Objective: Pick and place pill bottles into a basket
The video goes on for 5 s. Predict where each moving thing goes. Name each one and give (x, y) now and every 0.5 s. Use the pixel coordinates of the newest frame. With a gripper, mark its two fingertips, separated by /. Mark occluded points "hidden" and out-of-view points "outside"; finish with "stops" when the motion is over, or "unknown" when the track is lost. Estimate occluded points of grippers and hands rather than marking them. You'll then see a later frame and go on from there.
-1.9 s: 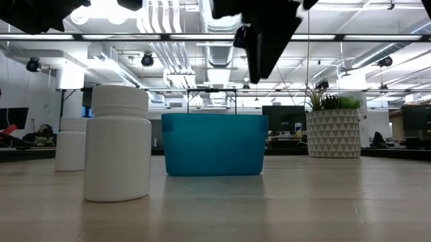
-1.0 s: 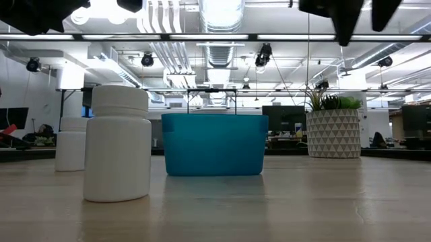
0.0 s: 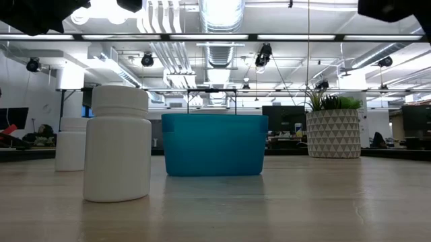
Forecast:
white pill bottle: hidden hidden hidden hidden hidden hidden (386, 93) (335, 71) (277, 61) (254, 84) (243, 117)
robot's right gripper: outside outside outside outside outside outside outside/(394, 109) (329, 44)/(309, 51) (275, 47)/(262, 51) (247, 73)/(236, 75) (231, 108)/(220, 108)

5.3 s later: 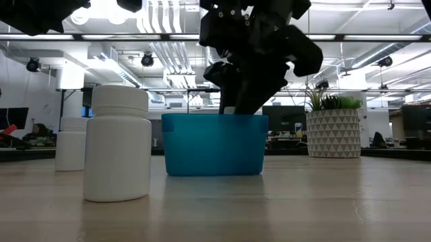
robot's left gripper: outside outside outside outside outside outside (122, 6)/(122, 6) (123, 25)/(123, 25) (128, 44)/(123, 41) (132, 48)/(115, 39) (110, 83)/(91, 75)
robot's right gripper: (233, 125)/(222, 124) (236, 134)/(225, 133) (237, 131)/(222, 131) (222, 108)/(208, 110) (222, 72)/(207, 84) outside/(188, 22) (235, 52)/(217, 62) (235, 24)/(229, 31) outside/(237, 10) outside/(239, 7) outside/(238, 8)

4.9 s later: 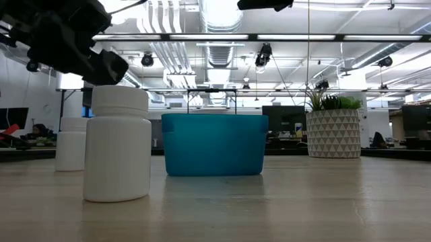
white pill bottle: (73, 145) (73, 145) (73, 145) (73, 145) (73, 145) (73, 145) (73, 145) (73, 145) (73, 145) (73, 145) (94, 120)
robot's left gripper: (112, 80)/(94, 72) (110, 86)/(75, 71) (86, 106)/(46, 91) (94, 91)/(56, 75) (91, 118)/(54, 107) (93, 141)/(59, 133) (90, 143)/(62, 134) (97, 142)/(70, 133) (94, 141)/(73, 134) (92, 140)/(77, 135) (98, 138)/(85, 135)
robot's right gripper: outside/(238, 8) (243, 1)/(238, 9) (243, 3)/(238, 10) (244, 11)/(240, 17) (243, 9)/(239, 14) stops

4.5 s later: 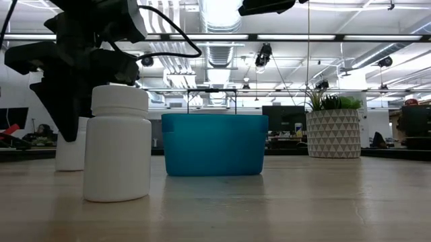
white pill bottle: (73, 145) (94, 120) (114, 96) (135, 71) (156, 86) (177, 101) hidden hidden hidden hidden hidden
robot's left gripper: (92, 140)/(77, 135) (98, 138)/(85, 135) (126, 94)/(116, 88) (144, 71)/(136, 64) (166, 77)/(160, 71) (182, 96)/(177, 93) (190, 115)/(184, 114) (193, 124)/(188, 124) (194, 125)/(188, 125) (195, 121)/(189, 122) (199, 93)/(194, 91)
robot's right gripper: (243, 8)/(239, 14) (243, 8)/(239, 14) (242, 11)/(240, 16) (251, 11)/(251, 15) (261, 9)/(262, 15) (263, 8)/(263, 14) (266, 7)/(265, 13) stops

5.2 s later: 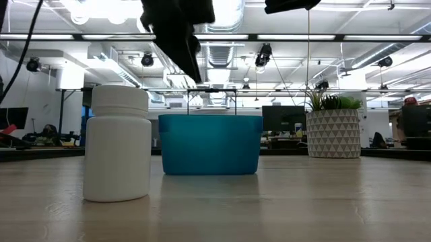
robot's left gripper: (194, 77)/(188, 73) (169, 48)/(157, 38) (136, 33)/(110, 14) (74, 5)/outside (14, 54)/outside outside outside outside outside outside outside

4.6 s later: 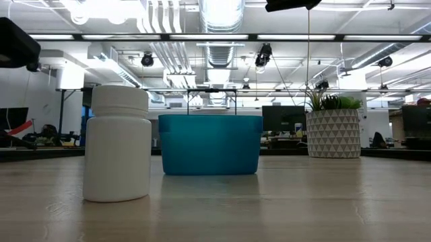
white pill bottle: hidden hidden hidden (132, 60) (166, 72) (182, 96) (187, 111) hidden hidden hidden hidden
robot's left gripper: outside outside (88, 54)/(66, 49) (141, 44)/(128, 40) (176, 55)/(167, 50) (182, 84)/(175, 82) (189, 103)/(183, 102) (190, 124)/(184, 124) (192, 123)/(183, 125) (194, 107)/(186, 106) (185, 73)/(171, 63)

